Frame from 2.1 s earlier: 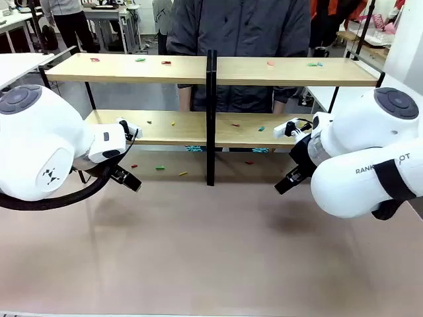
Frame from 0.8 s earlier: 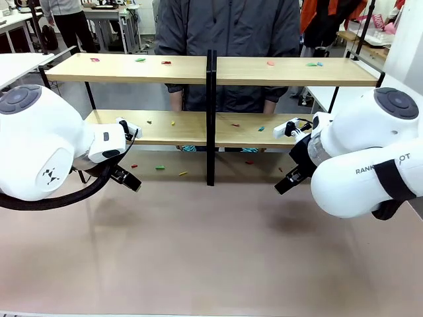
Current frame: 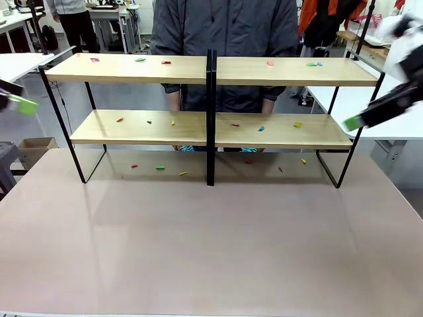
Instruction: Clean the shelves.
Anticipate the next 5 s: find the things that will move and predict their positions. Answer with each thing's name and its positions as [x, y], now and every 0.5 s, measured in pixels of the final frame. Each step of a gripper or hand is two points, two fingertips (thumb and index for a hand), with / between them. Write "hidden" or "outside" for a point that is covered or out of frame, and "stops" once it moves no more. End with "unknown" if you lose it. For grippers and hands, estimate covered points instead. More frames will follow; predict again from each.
turquoise microfiber duster: [189, 147] [188, 147] [191, 135] [197, 97] [199, 34] [188, 8] [176, 5] [159, 9] [156, 18] [157, 20] [158, 22]
hand on the left: [182, 140]/[176, 149] [182, 140]/[176, 149] [188, 128]/[183, 138] [194, 86]/[192, 99] [194, 25]/[197, 34] [187, 1]/[197, 8] [173, 1]/[185, 5] [169, 14]/[178, 24] [161, 27]/[169, 35] stops
robot's left gripper: [30, 112]/[18, 94] [20, 92]/[16, 80] [29, 80]/[20, 71] [30, 87]/[21, 77] [29, 87]/[19, 77] [29, 87]/[19, 77] [29, 87]/[19, 77] [29, 87]/[19, 77] [29, 87]/[19, 77] [34, 87]/[29, 83] [102, 30]/[107, 65]
robot's right gripper: [362, 110]/[339, 125] outside/[410, 107] [416, 99]/[400, 116] [411, 101]/[395, 117] [419, 90]/[403, 106] outside outside/[417, 66] outside/[412, 68] stops

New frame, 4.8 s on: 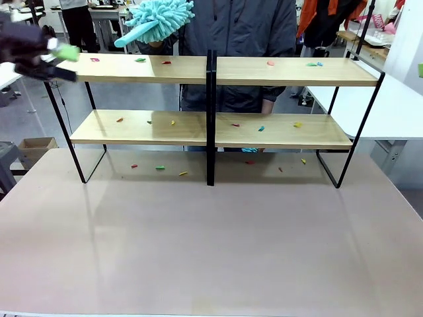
turquoise microfiber duster: [158, 21] [159, 23] [160, 24] [162, 24] [165, 24] [165, 21] [159, 17] [145, 10] [33, 23] hidden hidden
hand on the left: [159, 30]/[167, 36] [160, 30]/[168, 36] [161, 30]/[169, 36] [162, 30]/[170, 36] [164, 30]/[172, 36] [164, 28]/[172, 35] [166, 31]/[161, 33] [234, 107]/[229, 114] [206, 135]/[202, 148] [188, 142]/[183, 151] [191, 142]/[186, 151]
hand on the right: [258, 141]/[260, 151] [258, 141]/[260, 151] [258, 141]/[260, 151] [258, 141]/[260, 151] [257, 141]/[259, 151] [258, 141]/[260, 151] [260, 141]/[263, 150] [263, 139]/[262, 149] [260, 142]/[258, 151] [275, 142]/[278, 151] [277, 142]/[280, 151]
robot's left gripper: [81, 53]/[81, 75] [105, 33]/[110, 69] [134, 28]/[139, 66] [153, 11]/[161, 52] [158, 20]/[162, 41] [159, 25]/[160, 29] [158, 25]/[159, 31] [144, 19]/[145, 25] outside outside outside

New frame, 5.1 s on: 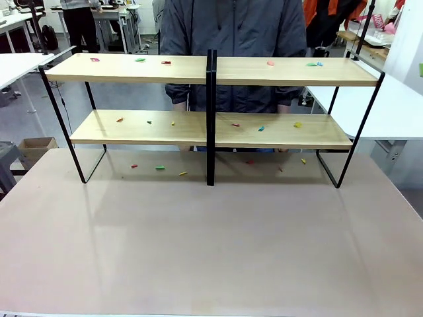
turquoise microfiber duster: hidden hidden [13, 62] [47, 170] [32, 184] [21, 177] [45, 189] [88, 180] [135, 160] [147, 162] [148, 140]
turquoise microfiber duster: hidden [211, 139] [208, 76] [202, 15] [181, 31] [163, 36] [119, 34] [96, 34] [82, 34] [86, 34] [69, 10]
pink scrap: [94, 59] [94, 59] [94, 59] [94, 59] [94, 59] [93, 60] [85, 60] hidden hidden hidden hidden
green scrap: [140, 60] [140, 60] [140, 60] [140, 60] [140, 60] [140, 60] hidden hidden hidden [64, 171] [64, 171]
red scrap: [166, 63] [166, 63] [166, 63] [166, 63] [165, 63] [161, 63] hidden hidden hidden [59, 180] [59, 180]
hand on the left: [192, 142]/[187, 151] [198, 126]/[193, 135] [187, 51]/[183, 60] [180, 12]/[180, 24] [178, 7]/[167, 16] [169, 10]/[155, 14] [137, 12]/[127, 9] [120, 15]/[111, 9] [109, 18]/[101, 11] [111, 18]/[102, 11] [107, 8]/[106, 3]
hand on the right: [278, 142]/[281, 151] [268, 141]/[266, 151] [279, 133]/[280, 143] [273, 131]/[275, 141] [271, 131]/[273, 141] stops
robot's left gripper: outside outside outside outside outside outside outside [37, 229]/[36, 228] [116, 198]/[113, 197] [128, 197]/[125, 197] [132, 176]/[128, 176]

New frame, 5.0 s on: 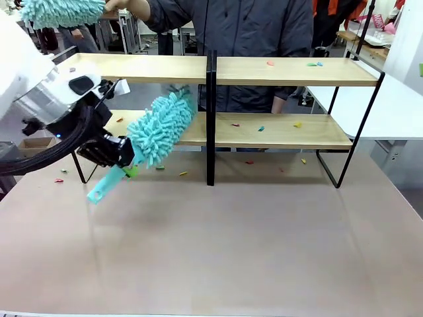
turquoise microfiber duster: [148, 140] [163, 141] [153, 140] [136, 144] [119, 149] [118, 150] [116, 151] [96, 164] [50, 131] [19, 59] [3, 10]
turquoise microfiber duster: [69, 10] [129, 73] [196, 139] hidden hidden hidden [215, 135] [219, 125] [225, 93] [224, 95] [237, 99]
orange scrap: [120, 120] hidden hidden hidden hidden hidden [88, 186] [88, 186] hidden [88, 186] [88, 186]
small dark green scrap: hidden [149, 122] hidden hidden hidden hidden hidden hidden hidden [104, 178] [104, 178]
dark red scrap: [235, 125] [235, 125] [235, 125] [235, 125] [235, 125] [235, 125] [235, 125] [235, 125] [235, 125] [235, 125] [245, 127]
hand on the left: [107, 8]/[106, 3] [145, 67]/[140, 70] [199, 123]/[194, 130] [197, 132]/[193, 140] [196, 140]/[192, 149] [201, 129]/[197, 137] [207, 118]/[203, 126] [213, 87]/[206, 92] [221, 64]/[215, 71] [235, 64]/[227, 69] [250, 64]/[241, 70]
hand on the right: [269, 132]/[271, 142] [276, 132]/[278, 142] [284, 135]/[286, 145] [281, 138]/[283, 148] [278, 141]/[280, 151] [281, 137]/[284, 146] [285, 133]/[287, 142] [290, 130]/[292, 140] [289, 128]/[291, 138] [291, 127]/[293, 137] [293, 128]/[295, 138]
robot's left gripper: [132, 176]/[128, 176] [153, 174]/[149, 174] [145, 172]/[140, 173] [132, 172]/[126, 173] [135, 182]/[130, 183] [125, 177]/[119, 180] [122, 180]/[117, 183] [73, 202]/[68, 203] outside outside outside

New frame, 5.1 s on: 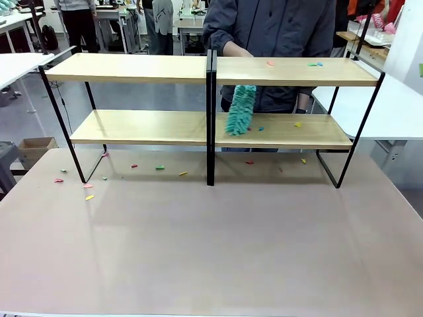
turquoise microfiber duster: [1, 3] [5, 12] [4, 11] [34, 41] [67, 85] [54, 95] [88, 152] [118, 176] [174, 115] [255, 27] [249, 31]
turquoise microfiber duster: [241, 100] [271, 102] [293, 102] [316, 105] [310, 99] [252, 106] [204, 135] hidden hidden [203, 139] [216, 142]
dark red scrap: [248, 128] hidden hidden [332, 172] stops
teal scrap: [261, 129] [288, 129] [312, 129] [333, 159] [341, 171] stops
yellow scrap: [297, 124] [297, 124] hidden [330, 169] stops
hand on the left: [252, 65]/[245, 71] [271, 66]/[264, 73] [288, 67]/[281, 77] [300, 78]/[294, 86] [286, 83]/[280, 91] [235, 95]/[231, 104] [203, 115]/[198, 123] [197, 134]/[192, 142] [197, 133]/[192, 142] [204, 125]/[198, 133] [224, 120]/[217, 126]
hand on the right: [293, 129]/[295, 139] [293, 129]/[295, 139] [293, 128]/[295, 138] [292, 127]/[294, 137] [291, 127]/[293, 137] [290, 132]/[292, 141] [283, 140]/[285, 150] [280, 141]/[283, 151] [281, 141]/[283, 151] [280, 139]/[279, 149] [285, 134]/[284, 144]
robot's left gripper: outside outside outside outside outside outside outside [4, 229]/[8, 228] [155, 147]/[152, 150] [247, 50]/[242, 55] [240, 66]/[235, 71]

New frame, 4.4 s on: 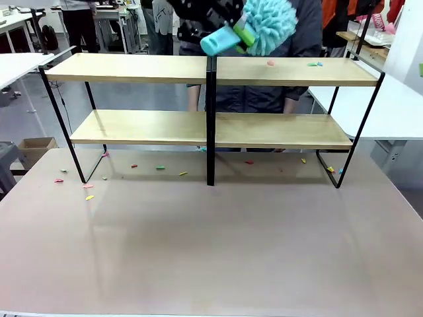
turquoise microfiber duster: [256, 26] [250, 31] [244, 35] [249, 46] [265, 58] [289, 60] [300, 54] [296, 58] [309, 58] [315, 43] [285, 21]
turquoise microfiber duster: [200, 139] [214, 141] [227, 144] [264, 148] [305, 149] [304, 143] [275, 134] [223, 135] hidden hidden [187, 121]
salmon scrap: [270, 63] [270, 63] [270, 63] hidden hidden hidden hidden hidden [364, 92] hidden [322, 199]
light green scrap: [311, 65] [311, 65] [311, 65] [311, 65] [311, 65] [312, 65] [318, 65] [323, 65] hidden [371, 74] [371, 74]
light blue scrap: [320, 64] [320, 64] [320, 64] [320, 64] [320, 64] [320, 64] [321, 64] [324, 64] hidden hidden [354, 69]
dark red scrap: [332, 172] [332, 172] [332, 172] [332, 172] [335, 172] [345, 172] stops
yellow scrap: [330, 169] [330, 169] [330, 169] [330, 169] [333, 169] [344, 171] stops
red scrap: [249, 162] [249, 162] [249, 162] hidden hidden [317, 174] stops
reddish brown scrap: [280, 170] [280, 170] [280, 170] hidden hidden hidden [321, 164] stops
yellow scrap: [303, 161] [303, 161] [303, 161] hidden hidden [329, 160] stops
hand on the left: [200, 125]/[194, 134] [220, 121]/[213, 128] [240, 117]/[232, 121] [268, 114]/[260, 119] [294, 112]/[288, 119] [289, 112]/[281, 118] [258, 112]/[250, 118] [212, 121]/[206, 128] [197, 134]/[192, 143] [189, 127]/[185, 136] [177, 92]/[173, 98]
hand on the right: [279, 141]/[278, 151] [284, 135]/[283, 145] [289, 129]/[288, 139] [295, 125]/[293, 134] [300, 122]/[298, 131] [301, 122]/[299, 131] [299, 125]/[298, 135] [290, 132]/[290, 142] [280, 139]/[282, 148] [273, 141]/[273, 150] [270, 138]/[268, 148]
robot's left gripper: [247, 47]/[242, 53] [236, 74]/[231, 78] [247, 48]/[242, 51] [252, 75]/[246, 76] [260, 82]/[254, 83] [284, 82]/[278, 83] [297, 74]/[291, 75] [282, 78]/[277, 79] [282, 84]/[277, 85] [276, 57]/[273, 61] [247, 37]/[244, 41]

